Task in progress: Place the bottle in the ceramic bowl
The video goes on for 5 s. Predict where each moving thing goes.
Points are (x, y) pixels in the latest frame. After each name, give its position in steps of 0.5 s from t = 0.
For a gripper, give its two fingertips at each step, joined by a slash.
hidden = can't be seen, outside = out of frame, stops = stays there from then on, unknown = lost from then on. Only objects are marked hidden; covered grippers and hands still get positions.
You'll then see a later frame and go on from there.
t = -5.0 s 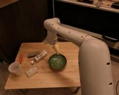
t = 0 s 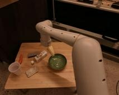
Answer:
robot's right gripper: (52, 56)/(41, 48) (50, 56)/(39, 49) (49, 57)/(38, 49) (48, 58)/(38, 50) (48, 58)/(37, 50) (47, 59)/(36, 51) (46, 60)/(36, 52) (46, 61)/(35, 53) (46, 61)/(35, 53) (45, 62)/(34, 54) (45, 62)/(34, 54)

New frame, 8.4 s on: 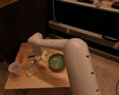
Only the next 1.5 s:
robot's right gripper: (44, 62)/(32, 55) (43, 60)/(32, 53) (43, 59)/(32, 51) (44, 59)/(34, 51)

